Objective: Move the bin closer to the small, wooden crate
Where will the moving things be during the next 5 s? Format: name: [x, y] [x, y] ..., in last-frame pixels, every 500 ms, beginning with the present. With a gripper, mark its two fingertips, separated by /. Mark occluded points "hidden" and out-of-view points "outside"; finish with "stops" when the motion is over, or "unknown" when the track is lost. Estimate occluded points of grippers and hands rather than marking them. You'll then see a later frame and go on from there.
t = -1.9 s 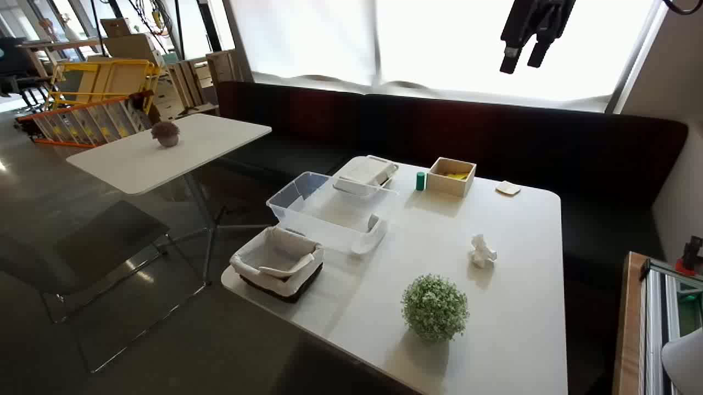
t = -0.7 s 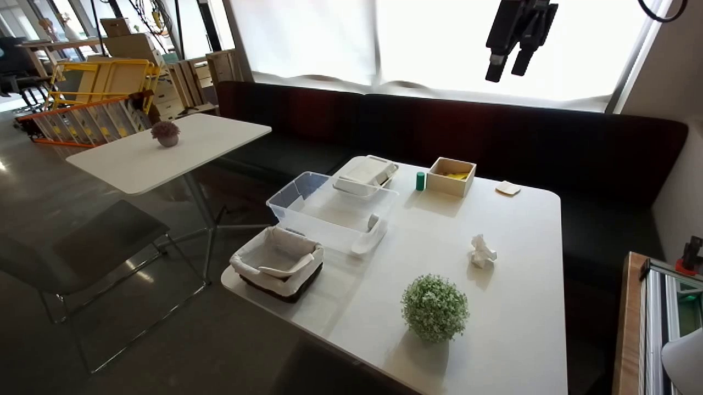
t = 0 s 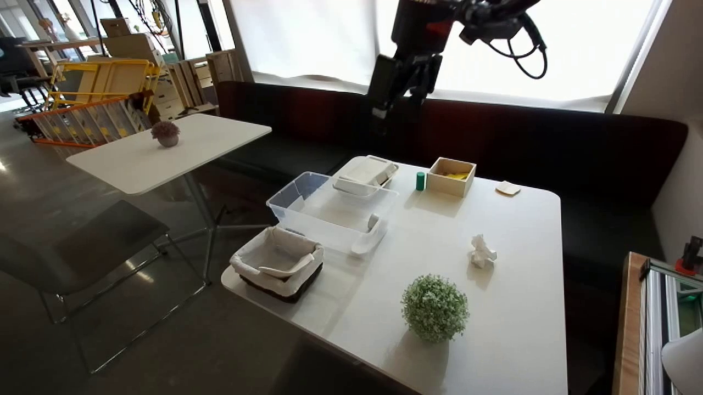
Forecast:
gripper: [409, 120]/[381, 132] [360, 153]/[330, 170] [328, 189]/[300, 210] [316, 201]/[293, 223] [314, 201]/[290, 223] [311, 212]/[287, 235] [306, 221]/[282, 245] [304, 225]/[281, 248] [302, 230]/[281, 251] [296, 237]/[288, 245] [292, 238]/[289, 241]

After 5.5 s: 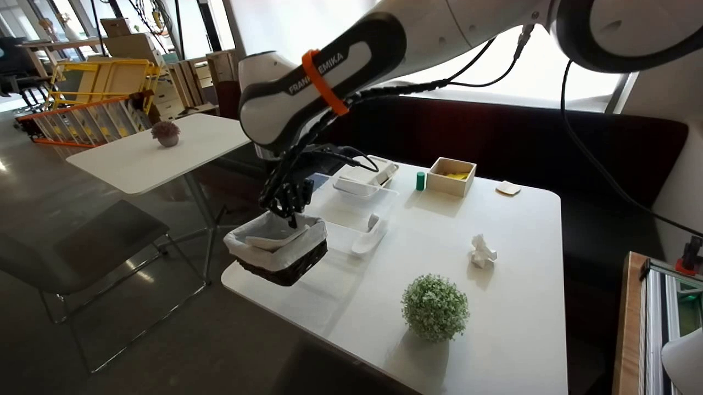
dark wicker bin with white liner: [277, 247] [310, 222] [345, 202] [343, 200] [354, 192] [389, 192] [416, 196] [417, 195] [421, 191] [442, 190] [462, 190]
gripper: [300, 222]/[296, 225] [333, 206]/[329, 208] [365, 187]/[361, 188] [362, 184]/[359, 186] [354, 169]/[352, 172] [387, 176]/[388, 179] [400, 178]/[402, 181] [400, 178]/[402, 181] [399, 171]/[401, 174] [423, 167]/[427, 169] [436, 178]/[439, 180]

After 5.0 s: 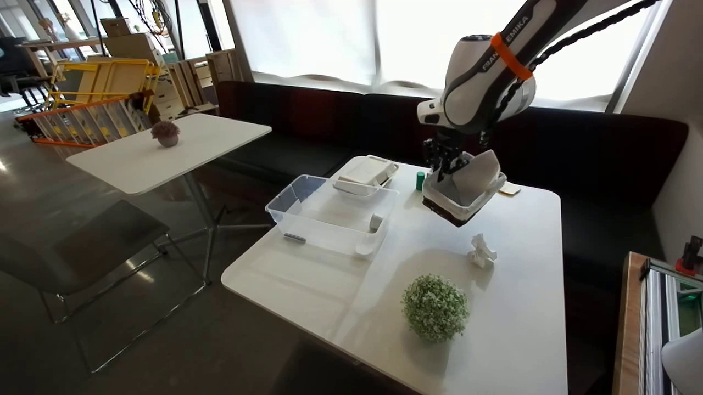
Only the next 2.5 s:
dark wicker bin with white liner: [462, 190] [462, 197] [461, 205] stops
gripper: [436, 178]/[439, 180] [432, 197]/[436, 199] [435, 191]/[446, 197] [454, 177]/[477, 192] [497, 177]/[520, 190] [517, 172]/[534, 186]

